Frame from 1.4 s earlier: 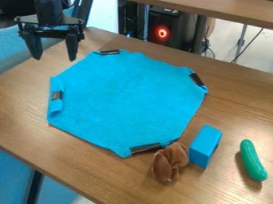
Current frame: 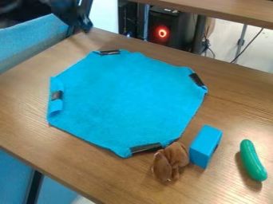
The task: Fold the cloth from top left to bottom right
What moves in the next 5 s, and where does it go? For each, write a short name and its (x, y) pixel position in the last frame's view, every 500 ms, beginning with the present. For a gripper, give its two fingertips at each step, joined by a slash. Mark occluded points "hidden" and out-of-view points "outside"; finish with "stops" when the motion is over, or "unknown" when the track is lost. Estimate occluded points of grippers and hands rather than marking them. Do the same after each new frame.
blue cloth: (125, 101) (125, 101) (125, 101) (122, 98) (121, 95) (120, 96) (121, 105) (121, 111) (122, 115) (122, 119) (122, 120)
black robot gripper: (87, 32)/(90, 27) (99, 52)/(104, 46) (106, 55)/(111, 49) (106, 53)/(110, 49) (98, 50)/(101, 46) (91, 53)/(94, 50) (87, 83)/(89, 80) (90, 108)/(91, 104) (102, 129)/(103, 125) (108, 147)/(105, 135) (106, 154)/(99, 135)

